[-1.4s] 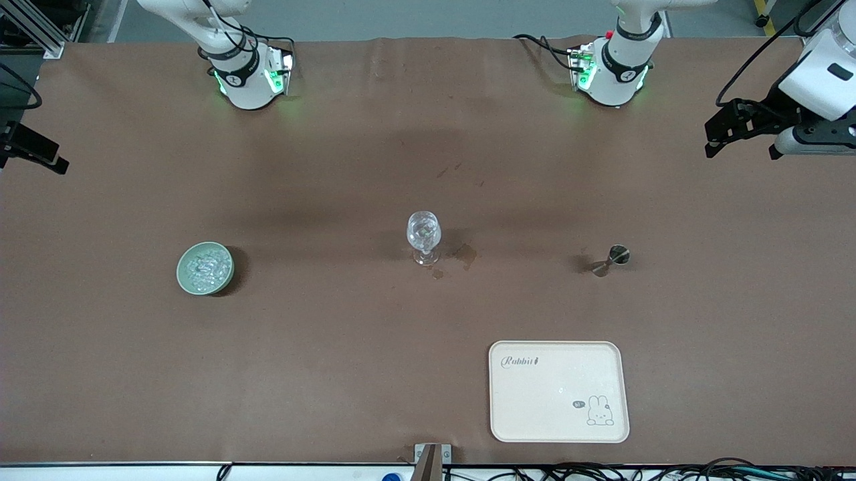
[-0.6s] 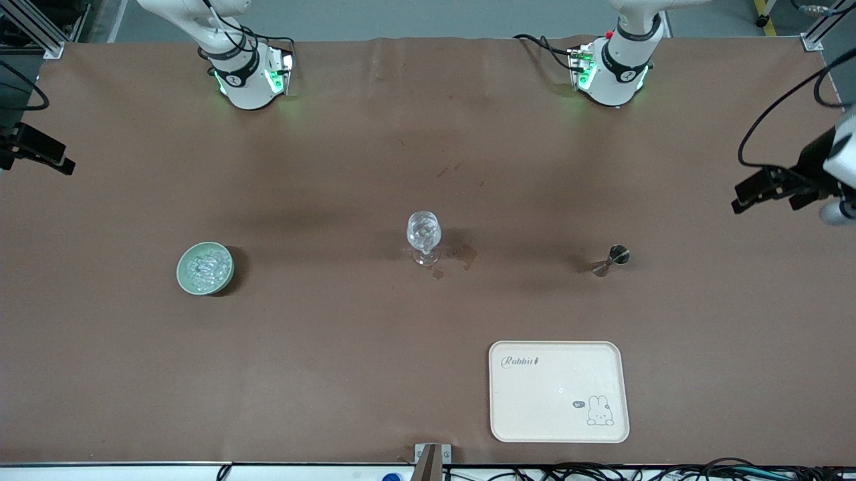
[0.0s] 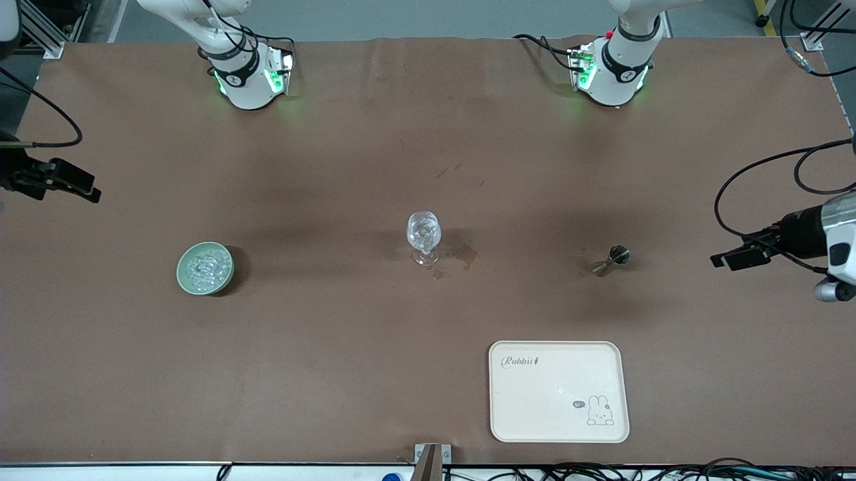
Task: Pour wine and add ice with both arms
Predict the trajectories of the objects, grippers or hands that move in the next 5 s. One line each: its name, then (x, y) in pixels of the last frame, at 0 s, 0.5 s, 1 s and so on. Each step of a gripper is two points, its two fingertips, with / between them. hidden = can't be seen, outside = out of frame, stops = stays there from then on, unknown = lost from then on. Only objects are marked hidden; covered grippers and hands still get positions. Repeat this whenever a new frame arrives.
clear ice cube: (207, 266) (207, 266) (207, 266) (207, 266) (207, 266) (207, 266) (207, 266) (207, 266) (204, 270) (191, 276) (147, 275)
robot's left gripper: (713, 262)/(741, 242) (672, 274)/(688, 246) (649, 278)/(657, 248) (630, 282)/(634, 252) (623, 283)/(625, 254) (614, 281)/(616, 255) (610, 278)/(612, 255) (606, 274)/(608, 253) (604, 271)/(606, 254) (603, 267)/(605, 253) (603, 264)/(604, 257)
robot's right gripper: (46, 195)/(96, 197) (94, 225)/(139, 226) (144, 248)/(183, 248) (162, 262)/(199, 262) (174, 263)/(209, 263) (184, 266)/(214, 266) (193, 266)/(213, 266) (198, 268)/(208, 268) (196, 270)/(206, 270) (183, 276)/(194, 277) (136, 276)/(148, 276)

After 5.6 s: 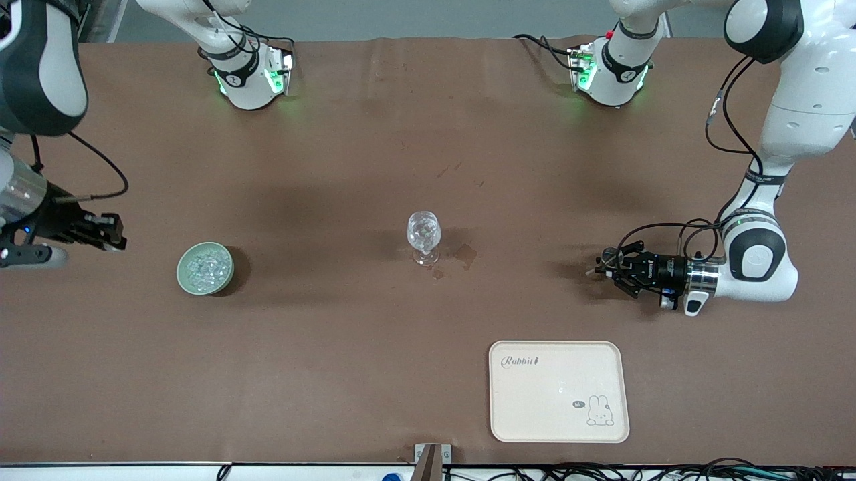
metal jigger: (602, 263) (570, 258) (522, 248) (476, 235) (459, 229) (453, 222) (448, 220) (441, 220) (434, 220) stops
clear ice cube: (116, 249) (96, 199) (95, 194) (95, 194) (94, 194) (92, 194) stops
robot's left gripper: (595, 269)/(596, 261) (564, 264)/(566, 256) (515, 254)/(518, 246) (470, 243)/(473, 234) (464, 239)/(466, 230) (465, 234)/(467, 225) (454, 230)/(456, 221) (452, 229)/(453, 220) stops
robot's right gripper: (108, 245)/(122, 244) (90, 196)/(105, 195) (89, 190)/(104, 189) stops

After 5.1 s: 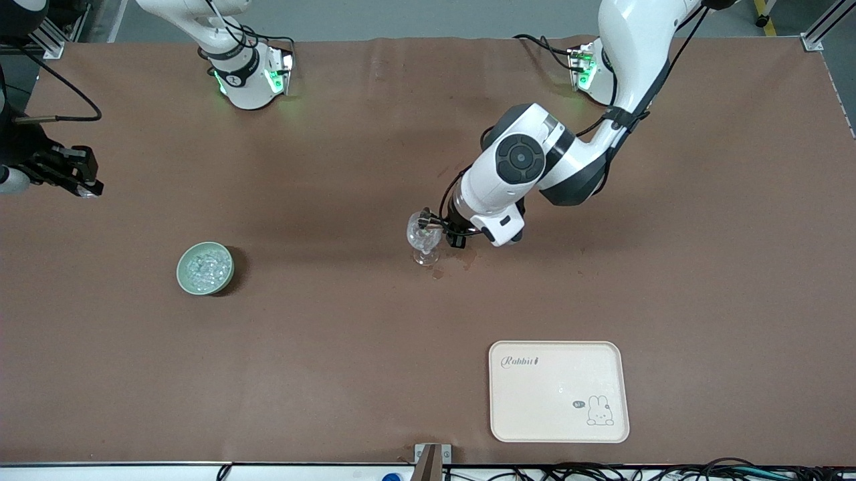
metal jigger: (427, 222) (428, 226) (424, 223) (427, 226) (427, 227) (473, 268) (546, 332) (564, 352) (574, 366) (580, 375) (579, 372)
clear ice cube: (87, 194) (86, 194) (86, 194) (85, 194) (84, 194) (108, 197) (159, 205) (252, 211) (352, 217) (425, 222) hidden
robot's left gripper: (447, 231)/(448, 223) (450, 237)/(450, 228) (445, 233)/(445, 224) (449, 236)/(449, 228) (447, 237)/(447, 228) (479, 272)/(479, 261) (547, 343)/(544, 333) (572, 375)/(568, 365) (583, 383)/(578, 374) (577, 381)/(573, 373) (576, 381)/(570, 370)
robot's right gripper: (84, 191)/(100, 190) (83, 191)/(98, 190) (83, 191)/(98, 190) (83, 191)/(98, 190) (82, 191)/(98, 190) (81, 191)/(97, 190) (145, 200)/(160, 201) (282, 214)/(296, 216) (400, 217)/(412, 219) (423, 215)/(434, 217) (418, 220)/(430, 222)

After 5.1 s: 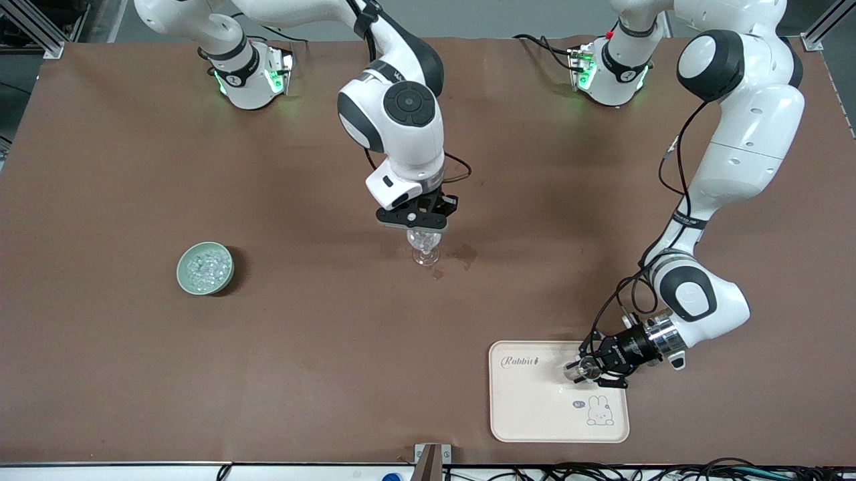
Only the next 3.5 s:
robot's left gripper: (576, 382)/(569, 369) (596, 394)/(576, 359) (614, 379)/(606, 340) (640, 343)/(653, 306) (657, 308)/(692, 284) (683, 252)/(737, 243) (713, 185)/(772, 178) (706, 145)/(763, 140)
robot's right gripper: (419, 220)/(431, 221) (412, 222)/(433, 224) (399, 222)/(440, 227) (369, 238)/(412, 245) (207, 263)/(255, 273) (109, 228)/(158, 234) (46, 185)/(101, 188) (7, 157)/(66, 159)

